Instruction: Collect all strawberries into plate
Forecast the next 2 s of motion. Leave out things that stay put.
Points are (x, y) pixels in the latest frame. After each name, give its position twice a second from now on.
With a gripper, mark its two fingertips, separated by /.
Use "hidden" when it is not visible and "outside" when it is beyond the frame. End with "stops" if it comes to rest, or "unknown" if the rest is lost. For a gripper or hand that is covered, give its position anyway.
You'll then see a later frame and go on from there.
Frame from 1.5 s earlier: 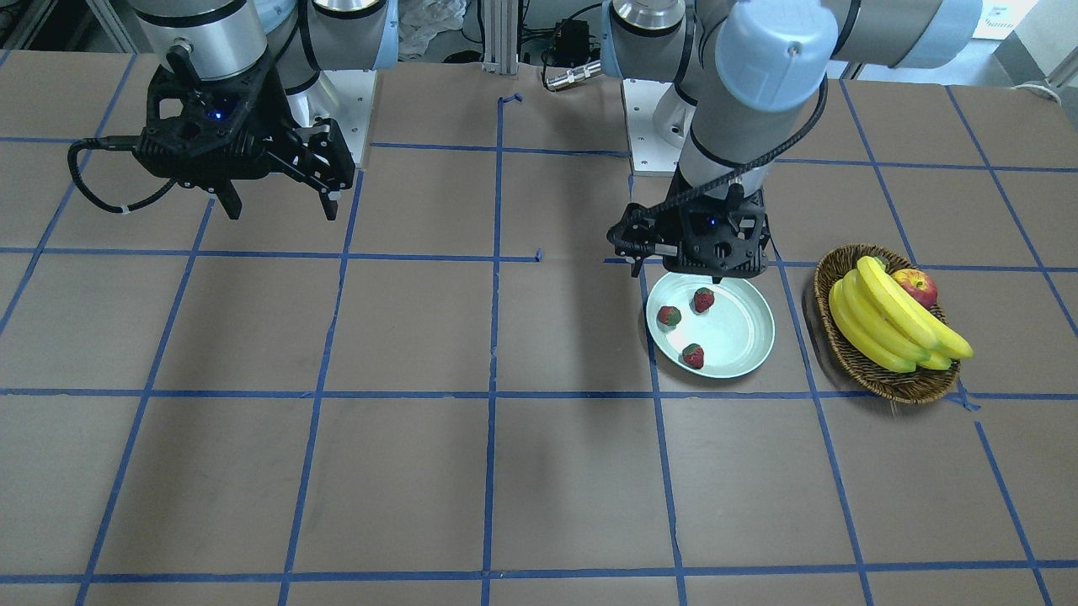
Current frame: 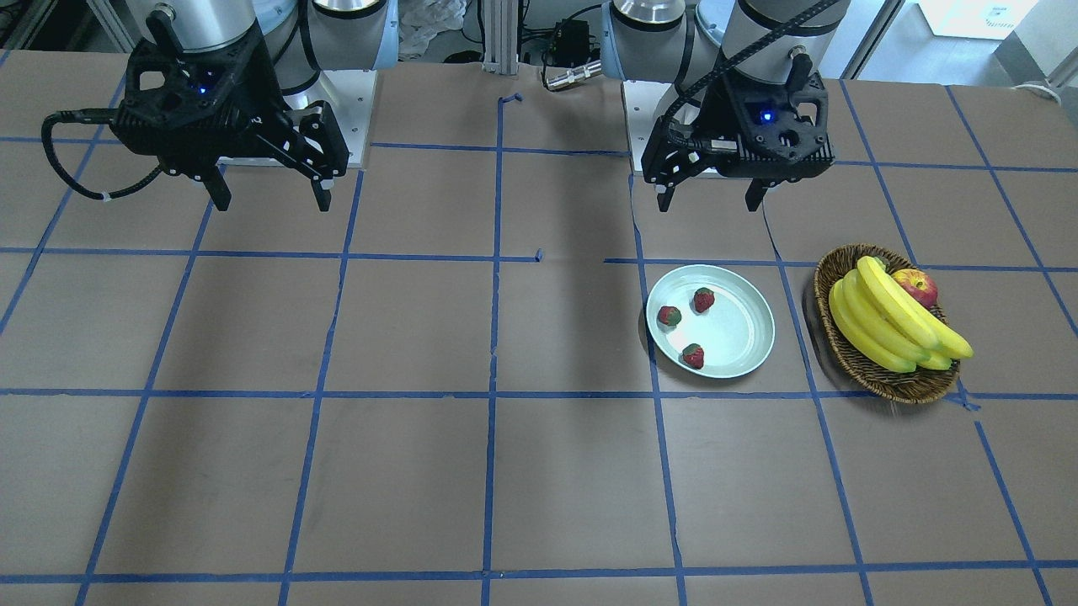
robot's left gripper: (745, 205)/(666, 207) (738, 203)/(658, 203) (715, 199)/(634, 193) stops

